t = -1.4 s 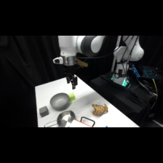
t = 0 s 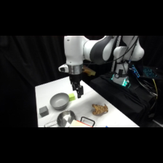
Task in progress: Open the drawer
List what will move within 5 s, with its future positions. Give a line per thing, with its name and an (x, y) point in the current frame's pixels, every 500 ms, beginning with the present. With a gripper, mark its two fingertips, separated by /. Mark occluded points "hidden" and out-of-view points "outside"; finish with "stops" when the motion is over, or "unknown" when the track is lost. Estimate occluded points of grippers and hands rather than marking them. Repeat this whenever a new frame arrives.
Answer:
black robot gripper: (74, 90)/(79, 98) (77, 98)/(82, 107) (79, 104)/(84, 114) (81, 108)/(86, 118) (83, 110)/(87, 121) (83, 110)/(88, 120) (83, 109)/(87, 118) (85, 112)/(89, 121) (85, 113)/(89, 123) (83, 114)/(86, 120) (81, 115)/(83, 117)

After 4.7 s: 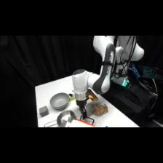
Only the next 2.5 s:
red-fronted drawer with black handle: (86, 122) (84, 118) (81, 111) (80, 108) stops
light wooden box: (78, 125) (81, 124) (82, 121) (82, 120) stops
black robot gripper: (82, 114)/(84, 119) (80, 112)/(81, 115) (77, 107)/(78, 109) (75, 101)/(76, 103) (73, 96)/(75, 98) (72, 90)/(74, 93)

